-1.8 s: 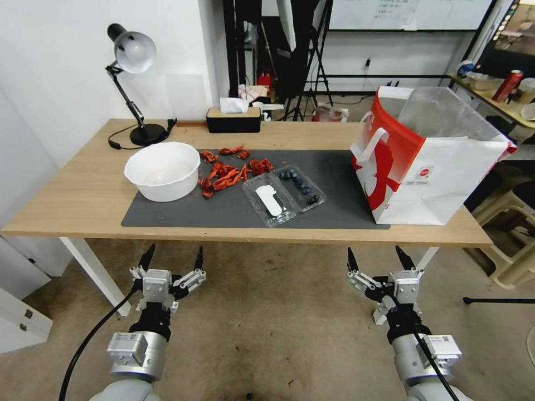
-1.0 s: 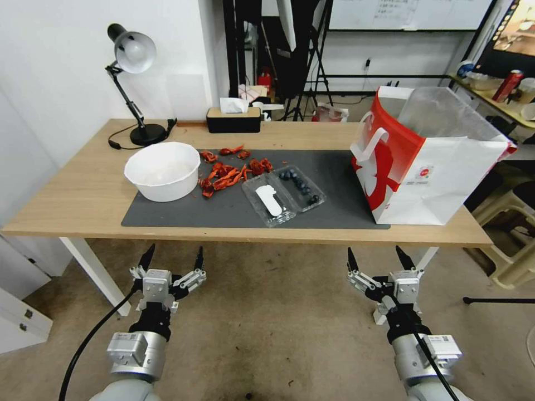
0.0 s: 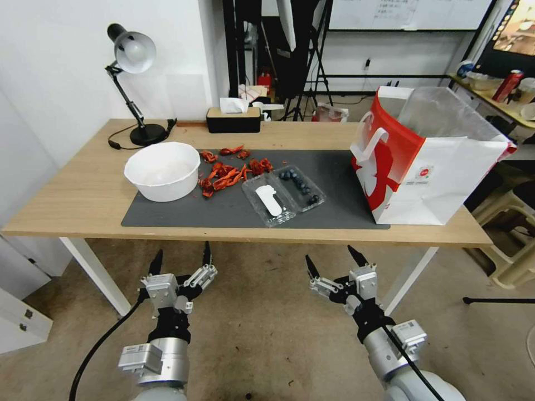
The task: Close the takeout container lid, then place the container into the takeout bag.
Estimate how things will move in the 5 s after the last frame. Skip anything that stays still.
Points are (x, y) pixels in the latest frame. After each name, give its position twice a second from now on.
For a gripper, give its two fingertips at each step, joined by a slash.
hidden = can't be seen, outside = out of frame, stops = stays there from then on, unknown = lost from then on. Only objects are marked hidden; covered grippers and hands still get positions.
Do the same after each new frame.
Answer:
clear plastic clamshell container with blueberries: (284, 195) (284, 195) (284, 195) (284, 195) (284, 195) (284, 195) (285, 195) (286, 195) (287, 195) (291, 196) (296, 198)
robot's left gripper: (163, 251)/(207, 243) (169, 252)/(212, 247) (169, 251)/(212, 248) (166, 254)/(209, 251) stops
robot's right gripper: (347, 248)/(307, 258) (358, 215)/(321, 219) (354, 186)/(321, 188) (348, 183)/(314, 187) (345, 178)/(313, 184) (341, 182)/(310, 188) (339, 185)/(308, 189) (341, 187)/(310, 191) (344, 191)/(312, 194) (350, 196)/(317, 198) (354, 202)/(321, 203)

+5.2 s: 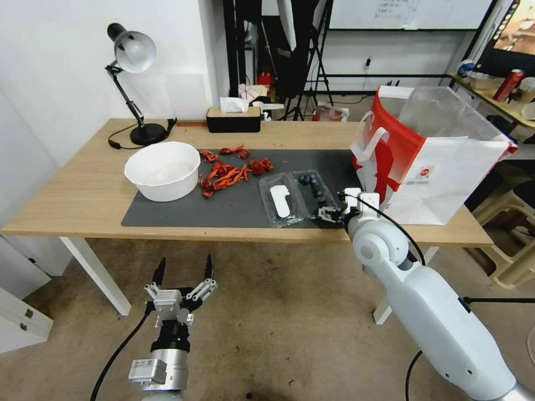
robot's left gripper: (167, 259)/(210, 256) (167, 259)/(210, 256) (168, 259)/(212, 256) (171, 257)/(213, 255) (179, 260)/(220, 259) (199, 248)/(234, 246) (244, 224)/(270, 225) (289, 227)/(315, 218) (301, 230)/(327, 214) (306, 229)/(331, 212) (306, 226)/(330, 208)
robot's right gripper: (356, 205)/(322, 205) (356, 210)/(323, 209) (353, 187)/(319, 186) (374, 197)/(338, 205) (392, 248)/(356, 257) (384, 245)/(348, 255) (390, 254)/(354, 265) (397, 263)/(359, 272) (395, 267)/(357, 276) stops

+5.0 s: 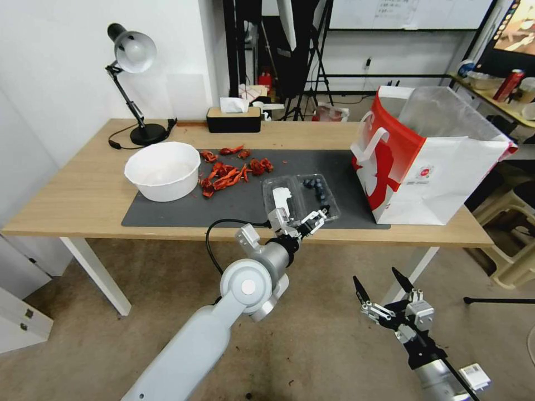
clear plastic clamshell container with blueberries: (301, 200) (301, 200) (301, 200) (302, 200) (303, 197) (307, 190) (311, 190) (314, 189) (317, 188) stops
robot's left gripper: (306, 226)/(330, 208) (301, 229)/(325, 210) (298, 229)/(322, 208) (297, 228)/(320, 207) (299, 222)/(320, 199) (298, 207)/(318, 183) (299, 193)/(316, 168) (305, 188)/(322, 164) (315, 184)/(335, 161) (328, 182)/(350, 161) (330, 193)/(347, 182)
robot's right gripper: (392, 269)/(355, 278) (391, 270)/(354, 278) (388, 270)/(351, 280) (386, 273)/(350, 282) (386, 277)/(349, 286) (384, 277)/(348, 286) (383, 277)/(347, 287) (384, 277)/(348, 286) (387, 277)/(350, 286) stops

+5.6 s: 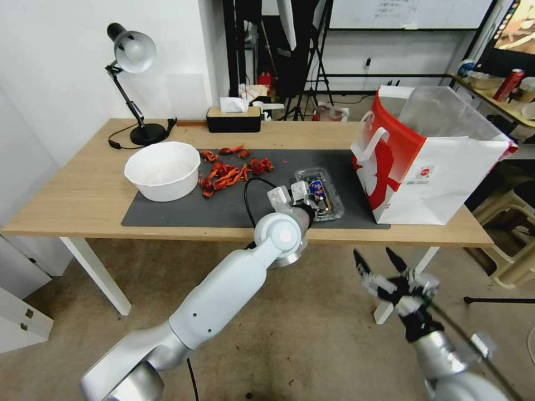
robot's right gripper: (386, 249)/(355, 251) (372, 206)/(360, 191) (368, 190)/(358, 169) (364, 189)/(351, 167) (362, 191)/(342, 172) (353, 200)/(330, 185) (344, 195)/(320, 181) (341, 195)/(318, 180) (337, 196)/(314, 181) (331, 198)/(308, 182) (326, 197)/(304, 181)

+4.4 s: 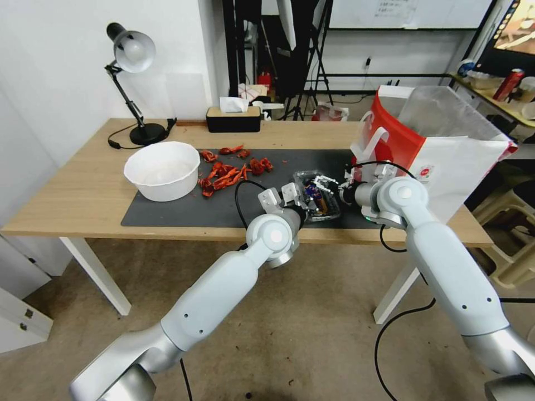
clear plastic clamshell container with blueberries: (316, 195) (314, 195) (313, 196) (312, 196) (312, 196) (307, 183) (303, 171) (351, 129) (413, 81) (435, 79) (431, 101)
robot's left gripper: (317, 201)/(317, 201) (315, 201)/(315, 201) (316, 201)/(316, 201) (314, 200)/(314, 200) (300, 190)/(300, 190) (272, 191)/(275, 190) (209, 201)/(230, 199) (173, 221)/(210, 219) (175, 228)/(212, 226) (178, 230)/(213, 228) (173, 229)/(209, 227)
robot's right gripper: (332, 197)/(309, 182) (327, 197)/(305, 181) (320, 196)/(307, 187) (315, 194)/(312, 192) (316, 194)/(313, 192) (316, 191)/(312, 189) (308, 164)/(304, 163) (322, 107)/(318, 106) (414, 46)/(409, 45) (474, 65)/(467, 65) (458, 96)/(437, 91)

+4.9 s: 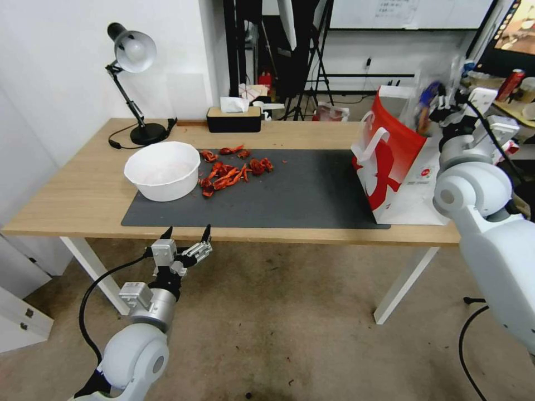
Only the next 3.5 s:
robot's left gripper: (174, 229)/(210, 227) (173, 228)/(209, 226) (168, 228)/(205, 226) (168, 234)/(205, 234) (169, 241)/(206, 241) (178, 249)/(215, 251) stops
robot's right gripper: (459, 90)/(442, 87) (460, 98)/(420, 89) (413, 101)/(373, 100) (386, 170)/(348, 178) (381, 222)/(343, 228) (378, 247)/(340, 249) stops

